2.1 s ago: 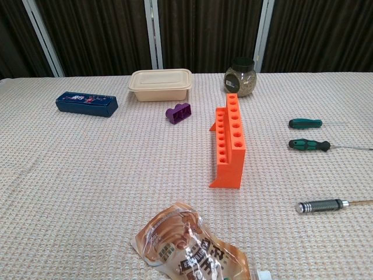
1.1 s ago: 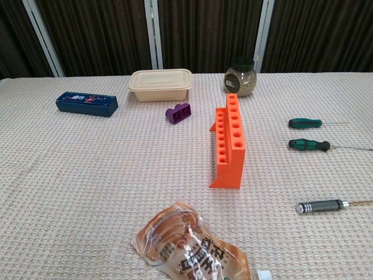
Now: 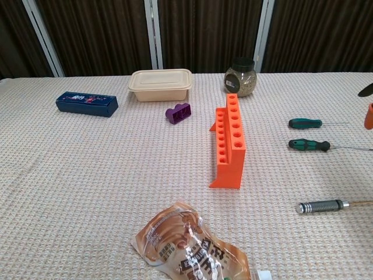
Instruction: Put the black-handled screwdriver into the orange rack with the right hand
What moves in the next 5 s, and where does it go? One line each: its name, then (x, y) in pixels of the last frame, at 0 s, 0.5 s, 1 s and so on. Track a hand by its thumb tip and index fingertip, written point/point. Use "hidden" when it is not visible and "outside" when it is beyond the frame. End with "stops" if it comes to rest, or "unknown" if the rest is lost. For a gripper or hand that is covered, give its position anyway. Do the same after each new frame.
black-handled screwdriver: (330, 205) (330, 205) (330, 205) (330, 205) (331, 206) (328, 204) (317, 191) (304, 155) (297, 105) (281, 78) (259, 69)
right robot hand: (372, 156)/(368, 128) (359, 186)/(336, 162) (334, 200)/(315, 182) (321, 208)/(305, 194) (317, 215)/(304, 203) (312, 216)/(300, 205) (307, 202)/(296, 193) (302, 154)/(293, 143) (304, 88)/(296, 76) (292, 50)/(285, 41) (268, 40)/(261, 32)

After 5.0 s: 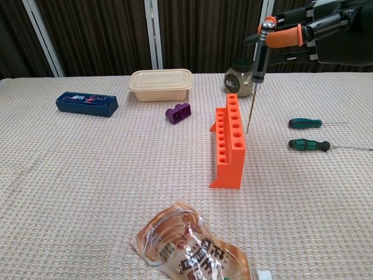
black-handled screwdriver: (259, 69) (249, 72) (243, 74) (241, 86) (242, 104) (243, 114) (242, 120) (240, 122) (239, 124) (238, 127) (237, 128)
right robot hand: (268, 40)/(261, 32) (255, 42)/(250, 34) (249, 44)/(243, 35) (246, 58)/(240, 48) (247, 79)/(241, 69) (248, 90)/(242, 80) (246, 98)/(240, 88) (244, 100)/(239, 90) (244, 103)/(239, 92) (245, 105)/(236, 93) (253, 103)/(241, 73)

